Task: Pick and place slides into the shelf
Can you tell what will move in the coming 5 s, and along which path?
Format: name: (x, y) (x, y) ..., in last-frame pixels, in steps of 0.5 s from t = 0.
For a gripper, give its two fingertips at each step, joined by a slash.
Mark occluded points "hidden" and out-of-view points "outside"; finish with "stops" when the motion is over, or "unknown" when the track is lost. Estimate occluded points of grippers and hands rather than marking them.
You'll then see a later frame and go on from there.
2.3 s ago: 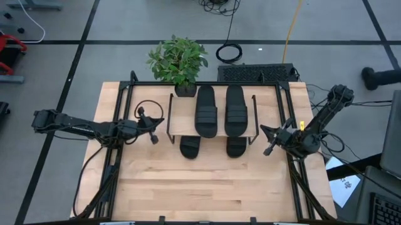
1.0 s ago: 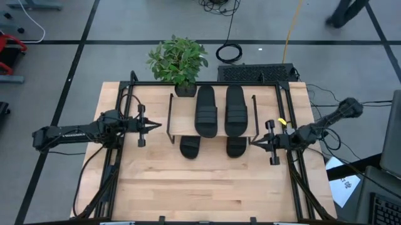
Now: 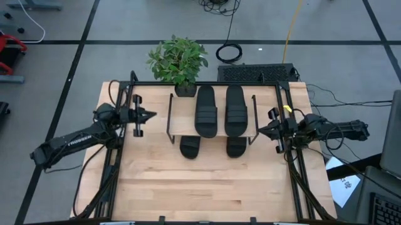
robot's left gripper: (157, 115)/(157, 115) (152, 110)/(152, 110) (150, 112)/(150, 112) (153, 120)/(153, 120) (154, 123)/(154, 123) (155, 125)/(155, 125) stops
robot's right gripper: (260, 128)/(260, 128) (261, 126)/(261, 126) (260, 128)/(260, 128) (263, 138)/(263, 138) (262, 139)/(262, 139) (259, 140)/(259, 140) stops

